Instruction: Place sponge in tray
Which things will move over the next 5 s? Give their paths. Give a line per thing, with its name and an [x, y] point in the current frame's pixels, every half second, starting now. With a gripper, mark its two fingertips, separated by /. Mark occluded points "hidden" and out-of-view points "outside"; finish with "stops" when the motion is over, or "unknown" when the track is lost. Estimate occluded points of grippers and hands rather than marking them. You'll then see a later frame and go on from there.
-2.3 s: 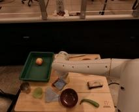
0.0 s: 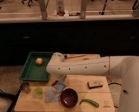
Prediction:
blue sponge: [59, 86] [54, 84] [48, 81] [43, 78] [41, 75] [38, 73] [38, 72] [38, 72] [39, 72] stops
robot's right gripper: [63, 83]/[62, 82] [57, 81]/[56, 80] [50, 77]/[48, 77] [46, 74]/[44, 74] [43, 72]/[41, 72] [40, 69]/[39, 69] [38, 68]/[37, 68] [38, 66]/[36, 66] [41, 66]/[40, 66] [42, 68]/[40, 67] [42, 68]/[41, 68]

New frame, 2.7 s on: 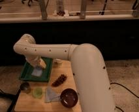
blue sponge: [37, 71] [38, 72] [38, 72] [39, 72] [39, 72] [40, 72] [40, 72] [41, 72] [41, 72] stops
robot's right gripper: [39, 68]/[38, 68] [38, 67]/[37, 67] [39, 66]/[37, 66] [41, 67]/[40, 66] [42, 68]/[40, 68] [42, 68]/[41, 68] [42, 69]/[41, 69] [43, 69]/[41, 69] stops

